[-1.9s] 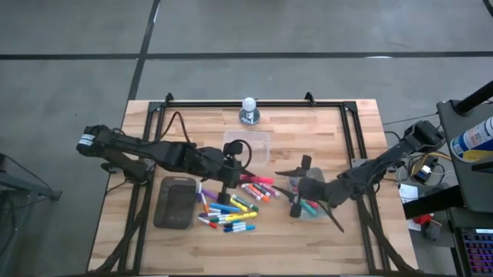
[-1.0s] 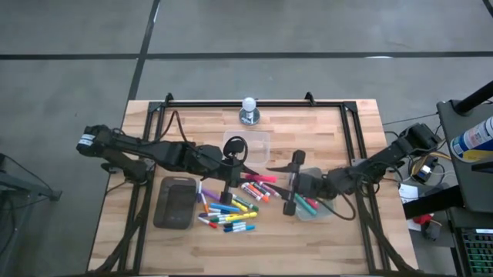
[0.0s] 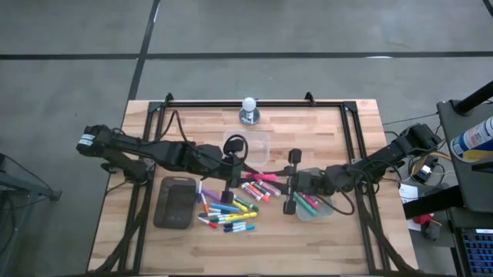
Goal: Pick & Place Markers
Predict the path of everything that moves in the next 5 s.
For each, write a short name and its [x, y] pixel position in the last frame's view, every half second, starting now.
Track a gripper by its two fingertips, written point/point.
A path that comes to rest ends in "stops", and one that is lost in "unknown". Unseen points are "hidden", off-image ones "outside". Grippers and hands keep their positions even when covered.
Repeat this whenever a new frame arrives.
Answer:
pink marker: [260, 176] [275, 164] [303, 161] [308, 182] [305, 187] [305, 192] stops
robot's left gripper: [258, 173]/[257, 179] [255, 171]/[254, 183] [247, 173]/[245, 184] [241, 174]/[239, 184] [241, 174]/[239, 184] [235, 174]/[234, 184] [226, 177]/[225, 186] [216, 179]/[216, 187] [214, 184]/[214, 193] [216, 190]/[215, 198] [216, 190]/[215, 199]
robot's right gripper: [263, 178]/[263, 175] [275, 167]/[276, 163] [302, 161]/[303, 158] [305, 186]/[307, 184] [310, 190]/[312, 188] [309, 190]/[313, 184] [300, 179]/[305, 173] [284, 176]/[284, 165] [270, 179]/[270, 167] stops

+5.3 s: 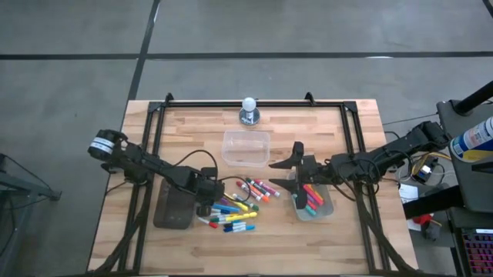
purple marker: [215, 198] [219, 199] [221, 200] [221, 200] hidden [224, 193] [232, 191] [246, 187] [250, 182] [253, 177] [257, 177]
yellow marker: [235, 202] [238, 197] [238, 197] [236, 199] [237, 198] [241, 194] [244, 191] [247, 189] stops
green marker: [246, 202] [248, 199] [248, 199] [246, 200] [247, 200] [250, 197] [253, 195] [257, 193] stops
white marker with red cap: [249, 191] [249, 191] [249, 191] [249, 191] [249, 191] [250, 190] [253, 187] [256, 185] [259, 182] stops
orange marker: [257, 192] [257, 192] [257, 192] [257, 192] [257, 192] [258, 191] [261, 187] [265, 183] stops
white marker with dark green cap: [258, 187] [258, 187] [258, 187] [258, 187] [258, 187] [259, 186] [262, 182] [267, 178] stops
white marker with magenta cap: [267, 188] [267, 188] [267, 188] [267, 188] [267, 188] [268, 187] [271, 183] [274, 178] stops
robot's left gripper: [216, 191]/[215, 199] [222, 193]/[222, 193] [223, 191]/[223, 192] [218, 197]/[217, 203] [216, 191]/[215, 198] [218, 191]/[218, 193] [228, 189]/[228, 192] [240, 184]/[240, 187] [249, 181]/[248, 185] [254, 176]/[253, 179] [257, 178]/[257, 182]
robot's right gripper: [269, 180]/[269, 167] [269, 180]/[269, 167] [269, 180]/[269, 167] [269, 180]/[269, 168] [269, 180]/[269, 168] [269, 180]/[269, 168] [269, 180]/[269, 168] [269, 181]/[269, 168] [264, 182]/[264, 169] [257, 187]/[257, 173] [255, 183]/[255, 174]

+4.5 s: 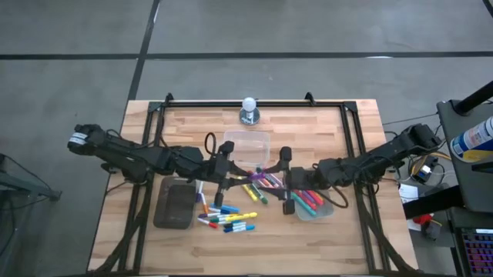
purple marker: [253, 177] [257, 177] [262, 177] [275, 169] [303, 173] [305, 192] stops
robot's left gripper: [254, 176]/[253, 179] [257, 178]/[257, 182] [257, 174]/[257, 182] [250, 175]/[250, 184] [250, 175]/[249, 185] [249, 176]/[249, 185] [249, 176]/[248, 185] [245, 178]/[245, 187] [229, 185]/[228, 194] [220, 190]/[220, 198] [222, 197]/[221, 205]
robot's right gripper: [257, 187]/[257, 173] [255, 183]/[255, 174] [255, 180]/[255, 176] [269, 170]/[269, 167] [299, 175]/[301, 173] [307, 193]/[309, 191] [307, 196]/[310, 193] [302, 192]/[307, 185] [287, 164]/[292, 156] [270, 162]/[274, 151] [267, 166]/[271, 154]

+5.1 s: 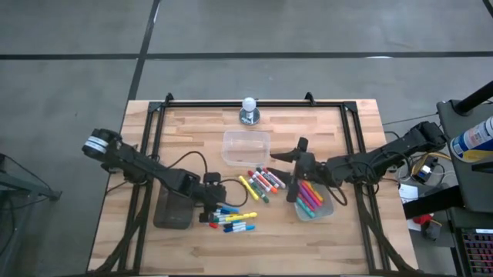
blue marker: [224, 208] [225, 205] [227, 202] [232, 195] [243, 192] [246, 186] [248, 184] [251, 183] [251, 183] [253, 179] [270, 167]
robot's left gripper: [223, 199]/[222, 206] [224, 199]/[223, 206] [226, 199]/[226, 201] [231, 193]/[230, 195] [242, 190]/[242, 192] [247, 184]/[247, 187] [249, 181]/[249, 184] [249, 181]/[249, 184] [249, 181]/[249, 185] [249, 177]/[249, 188] [247, 177]/[247, 189]
robot's right gripper: [267, 168]/[270, 156] [267, 170]/[269, 158] [265, 171]/[267, 159] [265, 172]/[267, 160] [264, 177]/[266, 165] [266, 189]/[265, 177] [261, 189]/[260, 177] [259, 188]/[259, 179] [259, 185]/[259, 181] [259, 182]/[259, 178] [269, 167]/[270, 163]

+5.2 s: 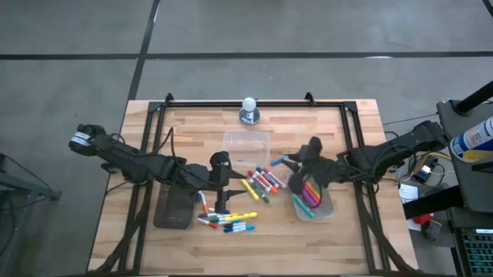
blue marker: [280, 160] hidden [315, 191] [316, 191] [315, 191] [314, 191] hidden hidden hidden hidden hidden
yellow highlighter: [241, 216] [241, 216] [241, 216] [241, 216] [241, 216] [241, 216] [241, 216] [241, 216] [241, 216] [243, 208] [245, 199]
robot's left gripper: [247, 177]/[247, 189] [247, 177]/[247, 189] [246, 178]/[246, 190] [244, 178]/[245, 190] [240, 185]/[239, 196] [234, 199]/[232, 209] [231, 209]/[230, 220] [232, 211]/[231, 222] [232, 212]/[231, 222] [233, 210]/[233, 217] [234, 211]/[234, 215]
robot's right gripper: [281, 161]/[283, 158] [305, 179]/[307, 176] [310, 188]/[312, 185] [307, 188]/[310, 183] [301, 184]/[306, 178] [287, 172]/[291, 164] [274, 156]/[280, 149] [270, 158]/[275, 152] stops

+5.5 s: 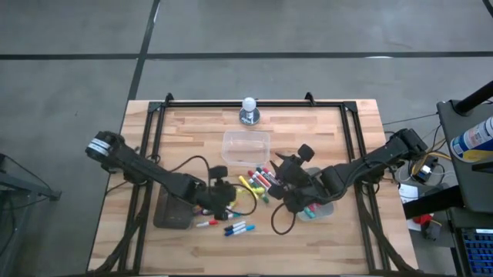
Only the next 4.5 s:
yellow highlighter: [247, 191] [241, 176] [240, 175] [241, 180] [241, 181] [241, 182] [241, 182] [241, 182] hidden hidden
robot's left gripper: [236, 188]/[236, 192] [231, 174]/[231, 178] [230, 171]/[231, 175] [232, 178]/[232, 182] stops
robot's right gripper: [271, 161]/[276, 155] [260, 177]/[262, 170] [253, 182]/[255, 175] [243, 189]/[243, 176] [241, 193]/[241, 181] [240, 188]/[240, 181] [240, 185]/[240, 181] [241, 183]/[241, 179] [265, 175]/[266, 171] [297, 181]/[299, 178]

